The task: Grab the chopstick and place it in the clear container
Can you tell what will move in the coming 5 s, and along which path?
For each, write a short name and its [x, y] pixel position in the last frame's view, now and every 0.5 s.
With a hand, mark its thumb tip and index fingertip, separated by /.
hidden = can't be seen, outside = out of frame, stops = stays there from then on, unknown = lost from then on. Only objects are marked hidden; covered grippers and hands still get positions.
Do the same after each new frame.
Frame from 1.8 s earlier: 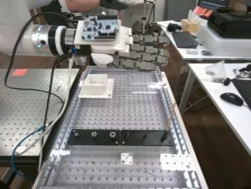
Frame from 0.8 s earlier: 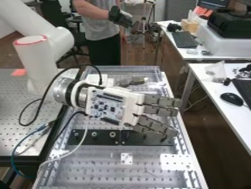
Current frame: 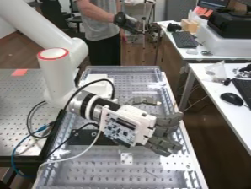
wooden chopstick: [170, 119] [170, 119] [170, 119] [170, 119] [170, 119] [170, 119] [170, 119] [170, 119] [169, 118] [169, 117] [173, 113]
five-fingered robot hand: [160, 103]/[182, 114] [164, 103]/[184, 111] [166, 104]/[181, 110] [168, 105]/[179, 110] [169, 107]/[178, 110] [169, 108]/[178, 111] [170, 109]/[178, 113] [170, 109]/[178, 112] [170, 109]/[176, 111] [170, 109]/[174, 108] [175, 104]/[180, 103]
human hand, in black glove on the left: [139, 24]/[138, 32] [140, 24]/[138, 31] [140, 25]/[140, 32] [141, 25]/[141, 32] [142, 26]/[141, 32] [142, 26]/[141, 32] [142, 26]/[142, 32] [142, 27]/[142, 33] [143, 26]/[142, 31] [143, 25]/[143, 29] [144, 21]/[144, 24]

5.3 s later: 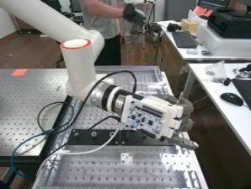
wooden chopstick: [176, 110] [177, 93] [169, 77] [157, 64] [145, 60] [141, 60] [140, 66] [139, 71] [139, 74] [140, 77] [142, 79]
five-fingered robot hand: [178, 101]/[183, 99] [177, 88]/[185, 88] [168, 73]/[176, 74] [154, 59]/[161, 58] [143, 57]/[149, 54] [142, 57]/[149, 54] [143, 62]/[150, 61] [143, 68]/[151, 68] [142, 71]/[150, 72] [143, 71]/[152, 72] [145, 68]/[155, 68]
human hand, in black glove on the left: [145, 18]/[145, 22] [143, 11]/[142, 16] [139, 7]/[139, 12] [137, 4]/[136, 9] [136, 3]/[135, 8] [137, 5]/[135, 10] [137, 7]/[135, 13] [138, 9]/[135, 15] [138, 10]/[135, 16] [138, 11]/[135, 17] [137, 8]/[134, 14]
human hand, bare on the right: [125, 40]/[123, 44] [126, 41]/[123, 44] [128, 40]/[126, 44] [131, 38]/[129, 42] [132, 37]/[130, 41] [132, 35]/[129, 39] [132, 35]/[129, 40] [132, 38]/[129, 43] [132, 40]/[129, 45] [132, 39]/[129, 44] outside

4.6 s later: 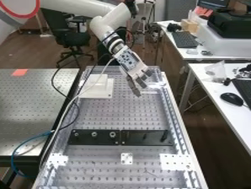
wooden chopstick: [140, 77] [142, 80] [144, 82] stops
five-fingered robot hand: [143, 72]/[152, 73] [145, 67]/[156, 67] [147, 62]/[161, 62] [146, 58]/[161, 58] [144, 52]/[160, 55] [145, 46]/[164, 50] [145, 40]/[166, 44] [144, 37]/[165, 42] [140, 35]/[163, 38] [144, 25]/[170, 22] [152, 24]/[179, 22]
human hand, in black glove on the left: [138, 11]/[135, 17] [137, 7]/[134, 13] [135, 4]/[133, 9] [132, 2]/[131, 6] [129, 1]/[128, 6] [127, 1]/[129, 4] [126, 0]/[129, 3] outside outside outside outside
human hand, bare on the right: [132, 39]/[129, 44] outside outside outside [133, 34]/[130, 38] outside outside outside outside [149, 19]/[154, 22] [162, 16]/[169, 20]

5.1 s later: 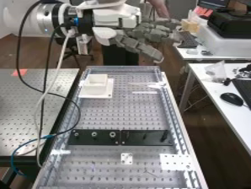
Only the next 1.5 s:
five-fingered robot hand: [153, 26]/[181, 25] [159, 26]/[188, 24] stops

